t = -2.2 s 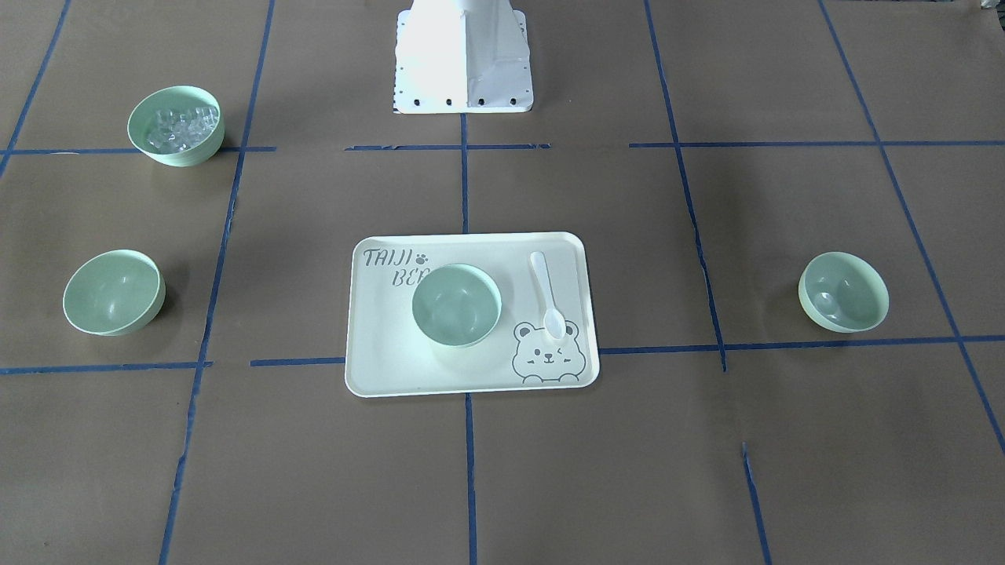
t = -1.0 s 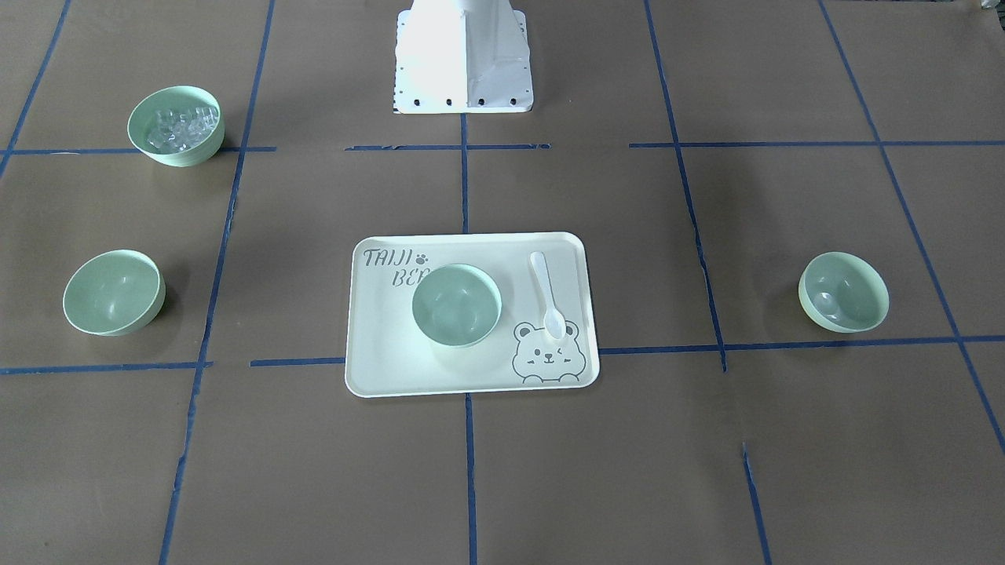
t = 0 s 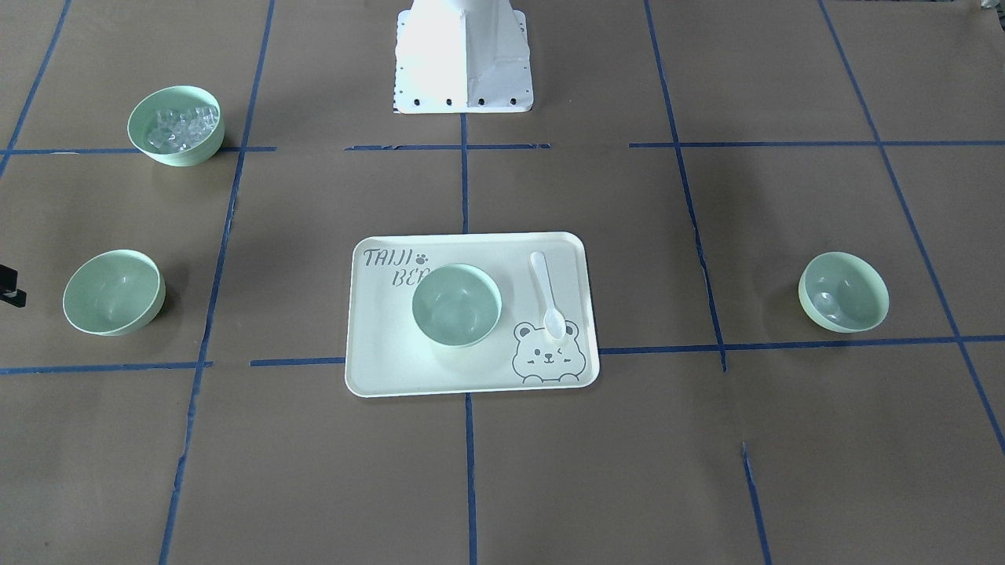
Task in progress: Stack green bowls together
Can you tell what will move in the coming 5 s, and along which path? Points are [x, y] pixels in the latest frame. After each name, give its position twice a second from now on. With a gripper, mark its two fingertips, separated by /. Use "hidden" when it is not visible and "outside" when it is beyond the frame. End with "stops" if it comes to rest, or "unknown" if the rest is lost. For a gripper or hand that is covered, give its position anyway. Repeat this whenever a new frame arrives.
empty green bowl: [113, 292] [113, 292] [119, 290] [128, 288] [144, 286] [173, 288] [207, 290] [239, 289] [293, 283] [360, 275] [426, 266]
empty green bowl: [843, 292] [843, 292] [843, 292] [843, 292] [843, 292] [843, 292] [842, 292] [837, 292] [822, 296] [801, 303] [779, 310]
robot's left gripper: outside/[1003, 239] outside/[998, 241] outside/[998, 243] outside/[985, 247] outside/[959, 268] [955, 291]/[900, 282] [908, 299]/[859, 289] [874, 297]/[852, 292] [864, 305]/[862, 305] [845, 326]/[842, 326] [818, 319]/[815, 319]
robot's right gripper: [49, 302]/outside [85, 300]/[26, 310] [87, 302]/[48, 309] [86, 301]/[83, 301] [111, 294]/[108, 294] [145, 297]/[142, 297] [174, 296]/[172, 296] [210, 293]/[207, 294] [239, 290]/[236, 290] [320, 276]/[318, 276] [388, 264]/[386, 264]

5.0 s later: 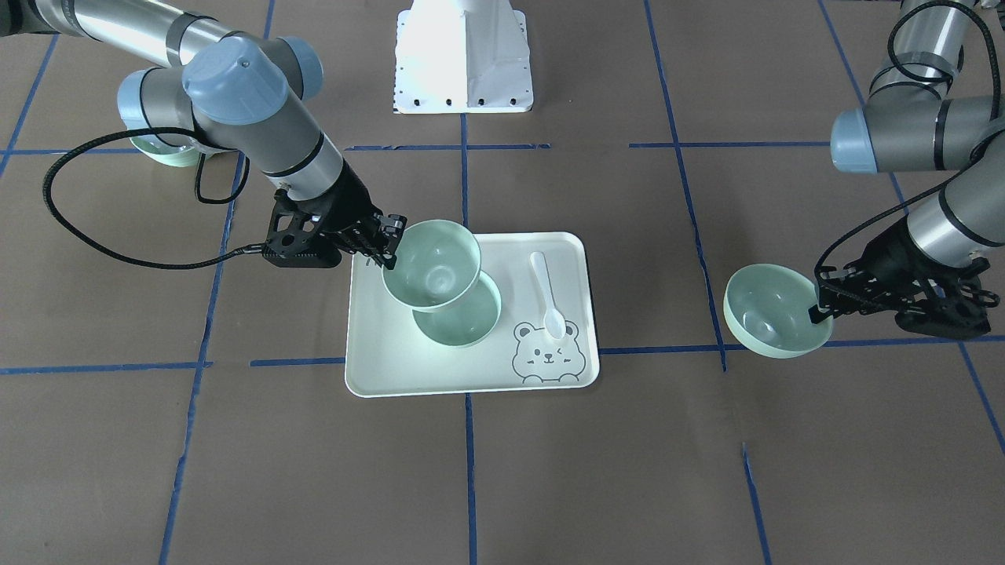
empty green bowl: [432, 265] [446, 277] [452, 287] [455, 296] stops
empty green bowl: [777, 311] [777, 307] [778, 304] [778, 300] [739, 297] [653, 294] [566, 290] [509, 290] [490, 293] [471, 295] [460, 297]
robot's left gripper: [818, 319]/[815, 318] [816, 316]/[813, 315] [817, 312]/[814, 312] [818, 310]/[815, 310] [817, 306]/[814, 305] [736, 305]/[733, 305] [597, 288]/[594, 288] [542, 291]/[539, 292] [510, 285]/[506, 286] [504, 286]/[501, 287] [508, 294]/[495, 296]
robot's right gripper: [391, 265]/[388, 265] [404, 274]/[402, 273] [416, 284]/[414, 284] [415, 290]/[412, 290] [432, 297]/[410, 294] [413, 291]/[356, 285] [305, 308]/[247, 304] [255, 315]/[195, 315] [226, 317]/[165, 319] stops

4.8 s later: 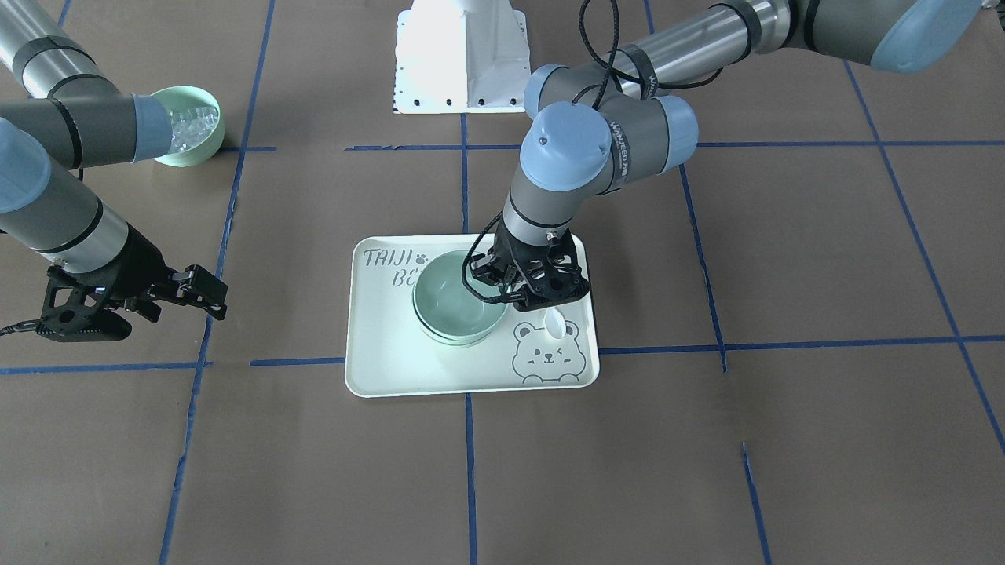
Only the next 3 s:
robot's left gripper: [503, 290]/[501, 290] [516, 294]/[485, 299] [635, 295]/[574, 294] [890, 285]/[818, 268] outside outside outside
robot's right gripper: [223, 316]/[162, 318] [223, 314]/[162, 316] [172, 318]/[109, 320] [30, 316]/outside outside outside outside

